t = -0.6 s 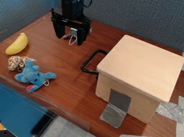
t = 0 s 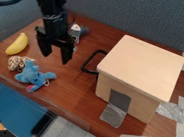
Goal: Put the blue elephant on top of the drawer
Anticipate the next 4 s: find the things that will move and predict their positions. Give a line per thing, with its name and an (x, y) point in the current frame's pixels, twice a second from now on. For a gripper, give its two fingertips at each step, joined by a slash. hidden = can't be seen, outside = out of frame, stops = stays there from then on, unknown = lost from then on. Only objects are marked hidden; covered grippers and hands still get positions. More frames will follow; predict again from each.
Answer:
blue plush elephant: (34, 76) (34, 76) (34, 76) (34, 77) (34, 77) (41, 69) (79, 56) (110, 50) (123, 53)
black robot gripper: (46, 56)/(65, 64) (37, 61)/(55, 71) (28, 67)/(45, 77) (24, 71)/(38, 80) (23, 76)/(32, 82) (31, 69)/(37, 72) (70, 56)/(75, 58) (100, 49)/(106, 51) (112, 52)/(119, 55)

